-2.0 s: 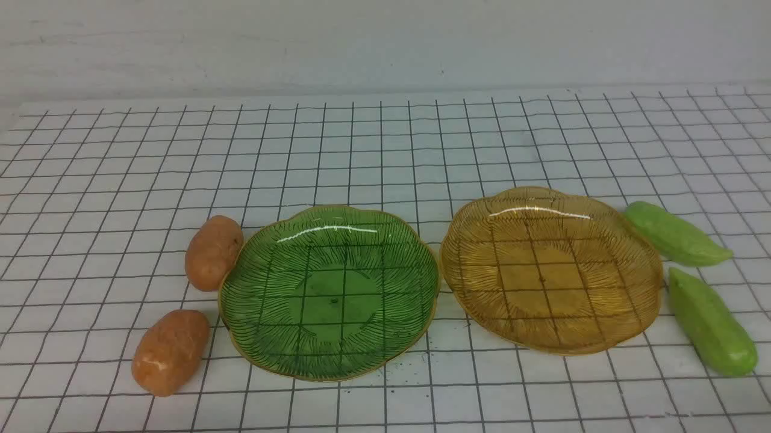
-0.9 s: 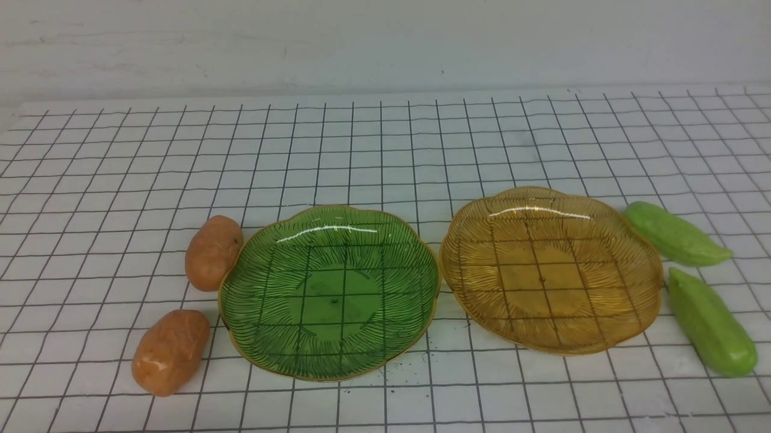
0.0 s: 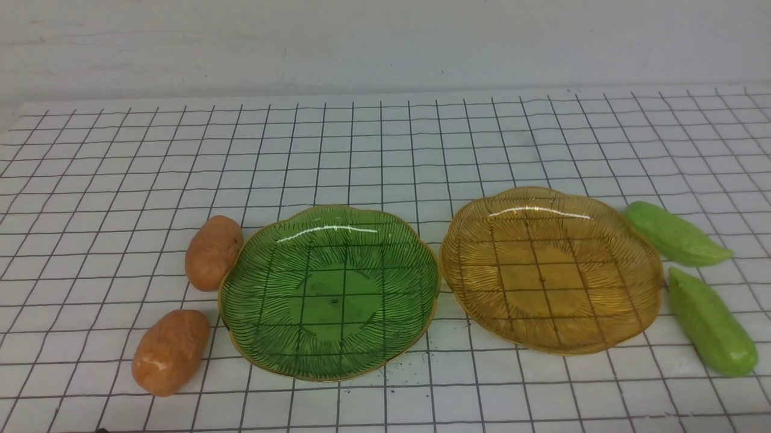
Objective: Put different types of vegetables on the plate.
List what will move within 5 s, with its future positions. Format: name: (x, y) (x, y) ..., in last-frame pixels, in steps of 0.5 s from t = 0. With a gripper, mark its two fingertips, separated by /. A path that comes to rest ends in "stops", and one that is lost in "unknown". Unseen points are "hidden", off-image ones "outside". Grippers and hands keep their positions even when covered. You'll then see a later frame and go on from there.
green gourd: (712, 324) (712, 324) (712, 324) (712, 324) (712, 324) (670, 308) (617, 288) (583, 279) stops
robot's left gripper: outside (102, 401)/(102, 401) (214, 402)/(214, 402) (215, 373)/(215, 373) (215, 376)/(215, 376) (214, 383)/(215, 383) (214, 384)/(214, 384) (214, 385)/(214, 385) (213, 385)/(213, 385) (209, 387)/(210, 387) (210, 390)/(210, 390)
robot's right gripper: outside outside outside (743, 328)/outside (698, 347)/(756, 341) (734, 316)/outside (586, 274)/(620, 272) (577, 260)/(638, 253) (674, 225)/(730, 210) (681, 266)/(726, 246) (737, 244)/(739, 243)

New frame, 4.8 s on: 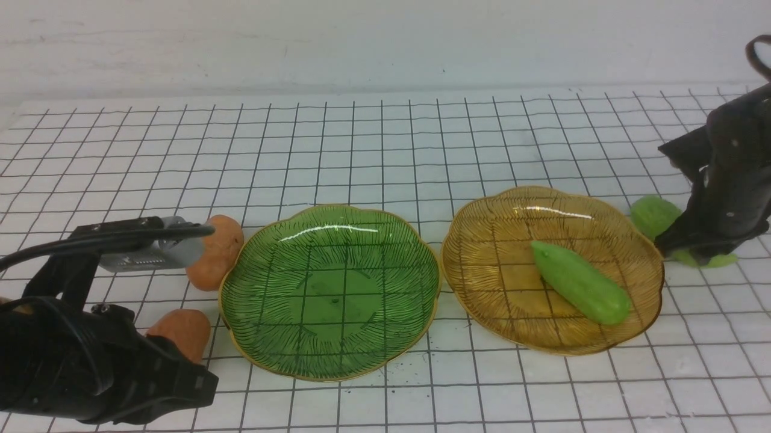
green gourd: (681, 233) (677, 236) (678, 236) (653, 230) (627, 225) (610, 226) (604, 239) (599, 251) stops
brown potato: (171, 351) (171, 351) (171, 351) (171, 351) (171, 351) (171, 351) (171, 351) (171, 351) (164, 341) (215, 309) (313, 286)
robot's left gripper: (210, 389)/(210, 389) (210, 391)/(210, 391) (210, 391)/(210, 391) (210, 392)/(210, 392) (209, 392)/(210, 392) (207, 392)/(212, 393) (117, 392)/(150, 391) (115, 351)/(166, 344) (140, 359)/(183, 352) (163, 284)/(207, 275) (282, 287)/(325, 279)
robot's right gripper: (699, 260)/(720, 249) (767, 191)/(767, 191) (699, 229)/(732, 216) (678, 268)/(716, 249) (695, 228)/(732, 222) (592, 279)/(625, 271) (594, 237)/(651, 234) (645, 322)/(710, 317) (650, 358)/(715, 351) (648, 353)/(712, 348) (646, 350)/(710, 344)

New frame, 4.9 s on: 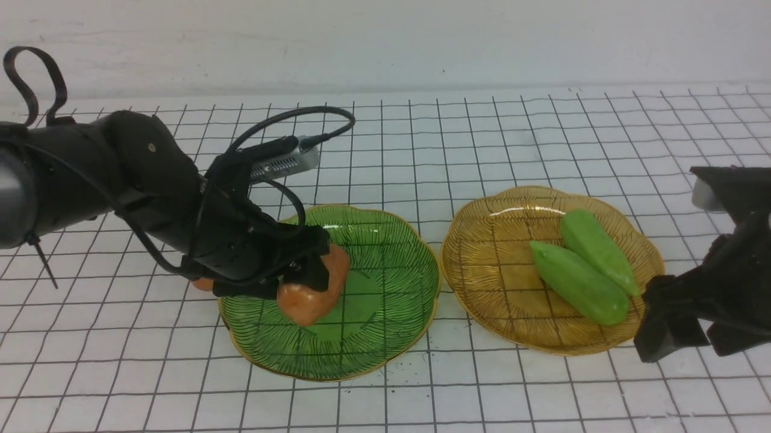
brown potato: (313, 284) (312, 298) (311, 311) (310, 321) (310, 323) (311, 324) stops
brown potato: (213, 253) (212, 251) (211, 249) (216, 250) (238, 259) (260, 267) (273, 276) (276, 286) stops
robot's left gripper: (284, 290)/(323, 283) (187, 203)/(243, 194) (193, 246)/(238, 237) (190, 227)/(232, 218) (255, 259)/(298, 253) (256, 275)/(300, 269) (255, 265)/(305, 258) (260, 245)/(307, 240) (280, 250)/(283, 250) (260, 179)/(260, 179) (234, 173)/(234, 173)
robot's right gripper: (646, 350)/(710, 344) (643, 343)/(706, 335) (642, 339)/(704, 331) (642, 339)/(704, 331) (630, 324)/(683, 316) (707, 287)/(710, 286) outside outside outside outside outside

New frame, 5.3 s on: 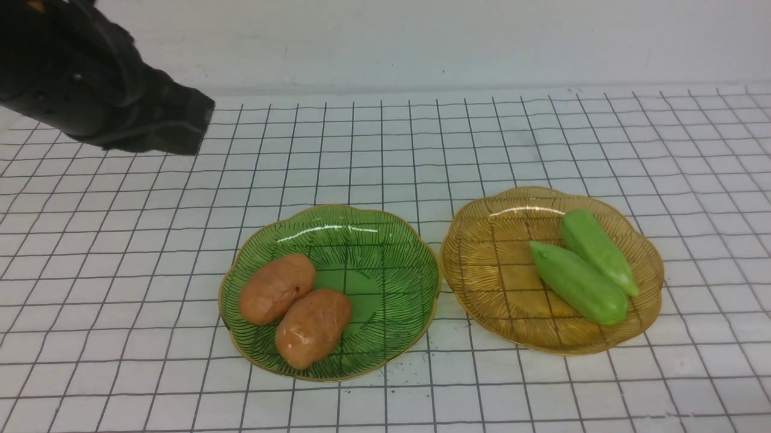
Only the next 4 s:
robot's left gripper: (191, 139)/(191, 139) (52, 170)/(52, 170) (34, 322)/(34, 322) outside (52, 394)/(52, 394) outside stops

